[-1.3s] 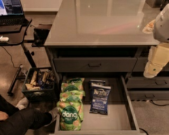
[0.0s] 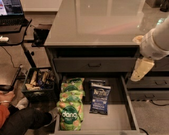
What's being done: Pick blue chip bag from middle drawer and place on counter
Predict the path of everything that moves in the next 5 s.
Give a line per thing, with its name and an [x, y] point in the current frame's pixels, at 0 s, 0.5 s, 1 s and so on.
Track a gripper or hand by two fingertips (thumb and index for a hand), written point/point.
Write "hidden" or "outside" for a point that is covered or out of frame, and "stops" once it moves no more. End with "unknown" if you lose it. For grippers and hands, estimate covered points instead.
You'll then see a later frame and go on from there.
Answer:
robot gripper: [134, 80]/[133, 40] [129, 78]/[130, 43] [128, 78]/[129, 44] [122, 84]/[128, 51] [117, 89]/[125, 59] [111, 92]/[122, 66] [110, 94]/[120, 69] [108, 93]/[121, 71] [107, 93]/[121, 73] [105, 94]/[119, 76] [102, 99]/[116, 83]
hand on the left: [8, 91]/[13, 90] [7, 109]/[9, 110] [7, 115]/[8, 117] [6, 94]/[9, 94] [6, 96]/[9, 97] [6, 110]/[8, 112] [1, 86]/[4, 85] [2, 87]/[6, 86] [2, 88]/[4, 88] [0, 90]/[2, 91] outside
hand on the right: outside outside outside [7, 115]/[8, 117] outside outside [7, 115]/[8, 117] [7, 115]/[8, 117] [7, 114]/[9, 117] [8, 112]/[11, 113] [8, 105]/[14, 105]

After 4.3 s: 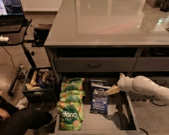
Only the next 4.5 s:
blue Kettle chip bag: [100, 99] [100, 99] [100, 99] [99, 100] [99, 102] [99, 100] [99, 100] [99, 99] [101, 100] [103, 102]
blue Kettle chip bag: [97, 91] [97, 91] [97, 91] [97, 91] [97, 91] [97, 89] [97, 87] stops
robot gripper: [106, 93]/[121, 74] [103, 98]/[117, 80] [100, 103]/[113, 87] [98, 104]/[111, 90] [97, 105]/[109, 92] [98, 102]/[107, 94] [99, 101]/[105, 96] [100, 100]/[103, 97] [102, 101]/[105, 99] [104, 102]/[107, 100]
hand on the left: [0, 90]/[2, 91] outside outside outside [5, 101]/[10, 103] [7, 101]/[10, 103] [4, 93]/[7, 94] outside outside outside
hand on the right: [8, 114]/[10, 116] [8, 108]/[13, 108] [9, 101]/[16, 99] [9, 102]/[16, 100] [9, 102]/[16, 100] [10, 103]/[16, 101] [10, 104]/[16, 101] [10, 105]/[17, 102] stops

